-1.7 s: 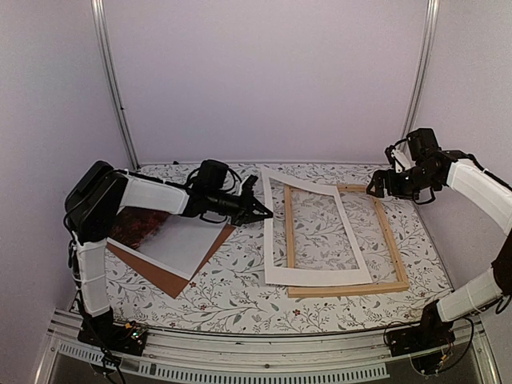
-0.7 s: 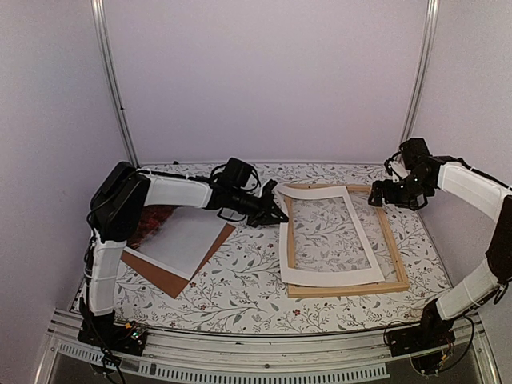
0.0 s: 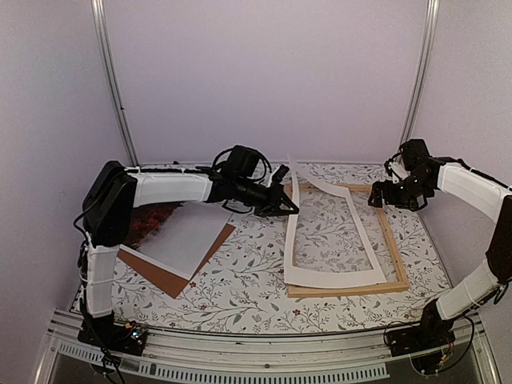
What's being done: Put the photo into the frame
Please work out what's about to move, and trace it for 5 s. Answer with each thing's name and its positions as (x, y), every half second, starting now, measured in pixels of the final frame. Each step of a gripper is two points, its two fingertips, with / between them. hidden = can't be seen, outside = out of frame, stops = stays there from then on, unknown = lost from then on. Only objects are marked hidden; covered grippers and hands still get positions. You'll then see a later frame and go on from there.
white mat border: (330, 230) (334, 227) (341, 227) (343, 229) (342, 230) (339, 232) stops
robot's left gripper: (297, 212)/(297, 212) (301, 210)/(301, 210) (304, 212)/(304, 212) (307, 214)/(307, 214) (306, 218)/(307, 217) (300, 227)/(306, 223) (296, 229)/(307, 223) (294, 229)/(308, 222) (290, 227)/(306, 222) (293, 212)/(310, 209) (289, 219)/(306, 216)
robot's right gripper: (370, 203)/(396, 205) (371, 203)/(397, 205) (374, 206)/(400, 209) (373, 209)/(398, 214) (371, 218)/(395, 223) (371, 218)/(395, 223) (372, 217)/(396, 223) (381, 207)/(405, 216) stops

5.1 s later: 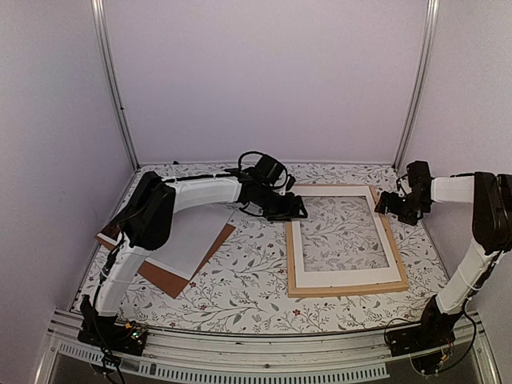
white mat border: (338, 234) (338, 234) (333, 234) (320, 236) (309, 238) stops
wooden picture frame: (338, 236) (338, 236) (333, 237) (320, 239) (309, 240) stops
robot's left gripper: (289, 219)/(306, 216) (293, 218)/(309, 216) (295, 222)/(311, 221) (279, 226)/(297, 225) (252, 185)/(275, 187) (221, 180)/(246, 181) (220, 190)/(244, 191) (218, 193)/(243, 195) (217, 195)/(242, 197) (191, 200)/(219, 201) (151, 225)/(177, 218)
robot's right gripper: (377, 209)/(399, 218) (369, 217)/(388, 226) (364, 217)/(382, 225) (344, 223)/(362, 230) (351, 203)/(372, 209) (338, 188)/(359, 192) (323, 193)/(342, 196) (322, 194)/(341, 197) (321, 202)/(341, 204) (318, 187)/(339, 188) (245, 201)/(267, 195)

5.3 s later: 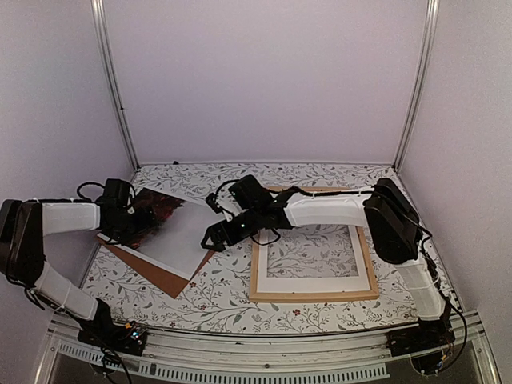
red and white photo: (167, 227) (167, 227) (171, 226) (172, 226) (173, 226) (173, 226) (173, 226) (173, 226) (173, 226) (173, 226) (184, 235)
brown backing board: (165, 236) (165, 236) (169, 234) (170, 234) (170, 234) (170, 234) (170, 234) (170, 234) (170, 234) (171, 234) (179, 242)
robot's left gripper: (136, 235)/(159, 221) (133, 224)/(154, 211) (155, 220)/(175, 211) (173, 223)/(195, 221) (189, 228)/(212, 233) (210, 245)/(232, 256) (179, 220)/(204, 225) (141, 184)/(163, 179) (138, 186)/(157, 180) (143, 190)/(159, 183) (166, 192)/(181, 189)
robot's right gripper: (205, 244)/(225, 235) (215, 254)/(236, 245) (232, 241)/(254, 235) (239, 233)/(262, 228) (240, 232)/(263, 228) (252, 227)/(275, 224) (254, 225)/(277, 222) (254, 229)/(276, 225) (252, 230)/(274, 227) (252, 231)/(274, 228) (256, 228)/(278, 226)

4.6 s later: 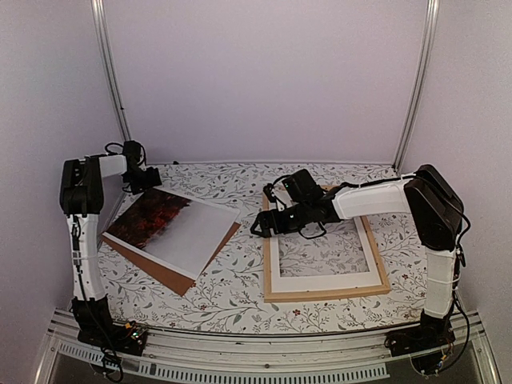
red and white photo: (174, 226) (188, 238) (196, 246) (202, 254) (206, 260) stops
brown backing board: (171, 234) (182, 244) (188, 252) (193, 258) (196, 263) (196, 263) (196, 263) (196, 263) (198, 263) stops
robot's left gripper: (146, 190)/(162, 184) (172, 193)/(186, 190) (201, 198)/(214, 198) (216, 203)/(230, 206) (177, 198)/(200, 197) (162, 242)/(185, 237) (155, 265)/(178, 258) (155, 276)/(177, 269) (157, 278)/(178, 269) stops
robot's right gripper: (253, 230)/(274, 227) (257, 228)/(279, 225) (259, 226)/(282, 224) (255, 229)/(276, 226) (233, 245)/(253, 238) (237, 252)/(259, 247) (239, 249)/(263, 242) (236, 253)/(259, 245) (233, 257)/(256, 249) (235, 253)/(257, 250) (242, 250)/(256, 251)

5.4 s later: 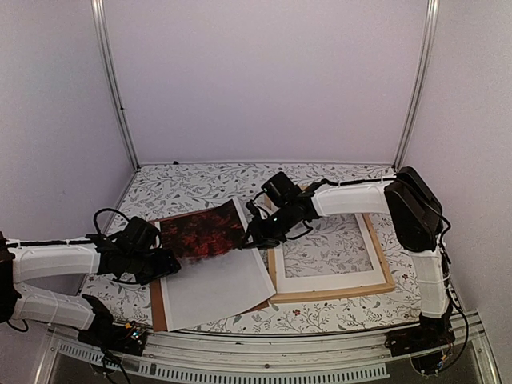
red and white photo: (210, 258) (228, 227) (246, 195) (262, 173) (262, 172) (251, 176) (244, 179) (242, 182) (241, 185) stops
robot's left gripper: (160, 275)/(180, 267) (163, 263)/(184, 255) (165, 219)/(188, 210) (191, 186)/(213, 176) (221, 171)/(242, 161) (224, 162)/(247, 149) (221, 165)/(242, 154) (218, 165)/(237, 154) (222, 164)/(233, 158) (225, 166)/(231, 163) (227, 166)/(230, 164)
robot's right gripper: (243, 246)/(252, 247) (245, 242)/(245, 242) (259, 199)/(259, 199) (283, 161)/(283, 161) (269, 172)/(270, 171) (251, 180)/(253, 180) (243, 187)/(247, 186) (237, 193)/(242, 192) (235, 194)/(241, 193) (233, 198)/(240, 196) (230, 200)/(239, 198)

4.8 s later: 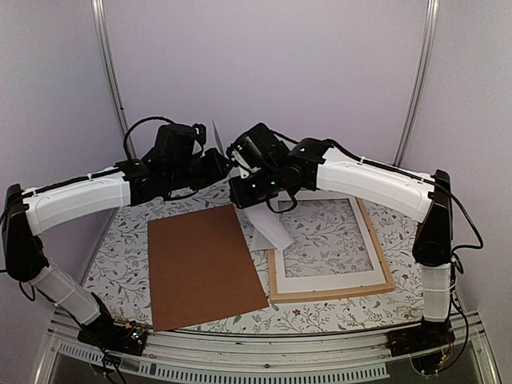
red and white photo: (242, 187) (244, 188) (236, 180) (227, 171) (250, 148) (292, 155) (317, 205) (318, 235) stops
robot's left gripper: (227, 166)/(231, 164) (228, 165)/(228, 165) (214, 157)/(214, 157) (203, 146)/(203, 146) (230, 113)/(230, 113) (279, 112)/(279, 112) (273, 185)/(273, 185) (278, 198)/(278, 198) (275, 203)/(277, 201) (276, 212)/(278, 210) (278, 209)/(278, 209)
robot's right gripper: (232, 199)/(239, 197) (226, 203)/(241, 198) (226, 212)/(253, 204) (244, 198)/(267, 193) (336, 160)/(358, 167) (377, 156)/(401, 166) (385, 158)/(410, 168) (382, 172)/(406, 181) (378, 179)/(402, 187) (377, 181)/(401, 190) (375, 184)/(398, 192)

